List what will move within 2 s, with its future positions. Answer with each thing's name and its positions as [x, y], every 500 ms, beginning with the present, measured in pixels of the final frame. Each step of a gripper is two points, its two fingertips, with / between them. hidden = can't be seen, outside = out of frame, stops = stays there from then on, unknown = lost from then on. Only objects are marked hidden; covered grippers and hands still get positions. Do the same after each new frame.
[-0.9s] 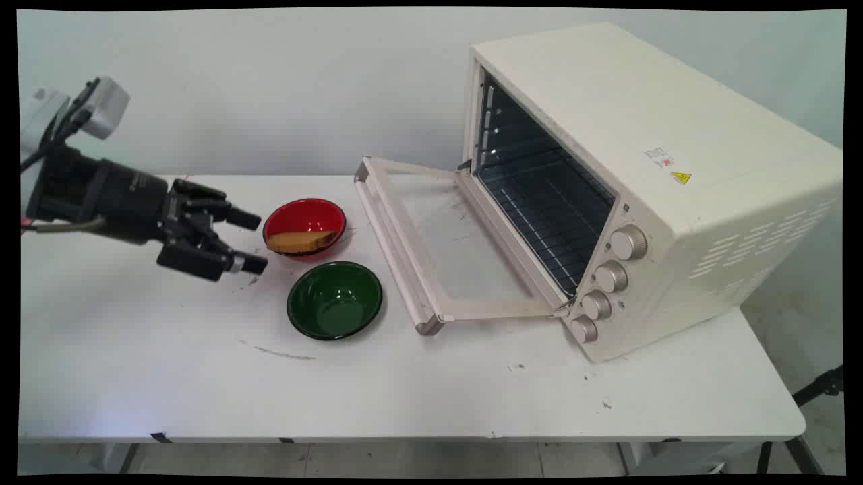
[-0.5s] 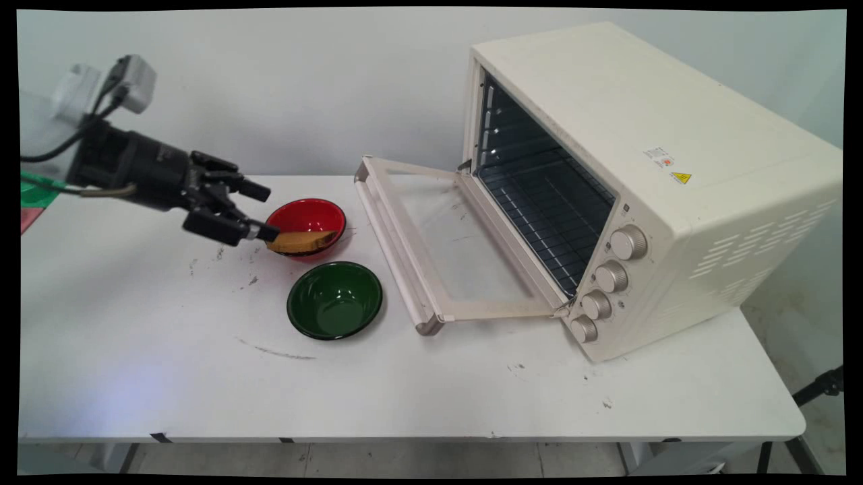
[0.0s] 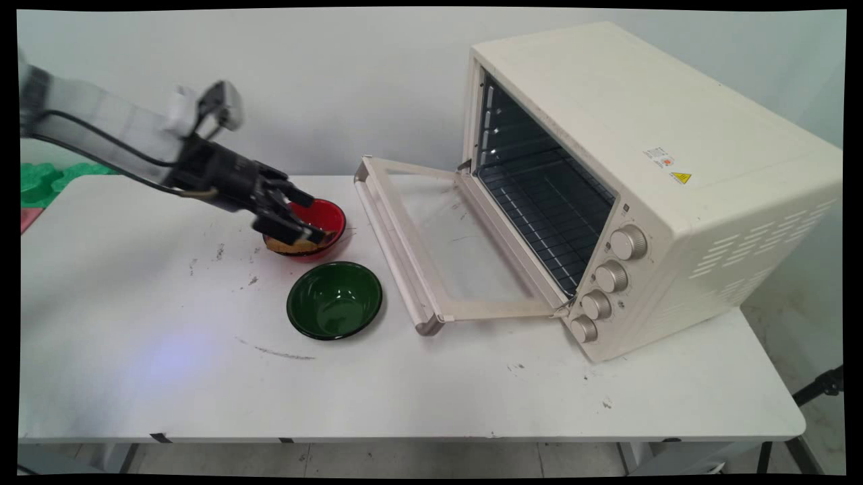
toaster oven glass door: [454, 243] [454, 243] [454, 243] [463, 230] [504, 203]
black robot gripper: [313, 201]/[324, 237] [340, 220]/[346, 245] [367, 240]/[367, 253] [393, 225]/[393, 233] [423, 175]/[422, 183]

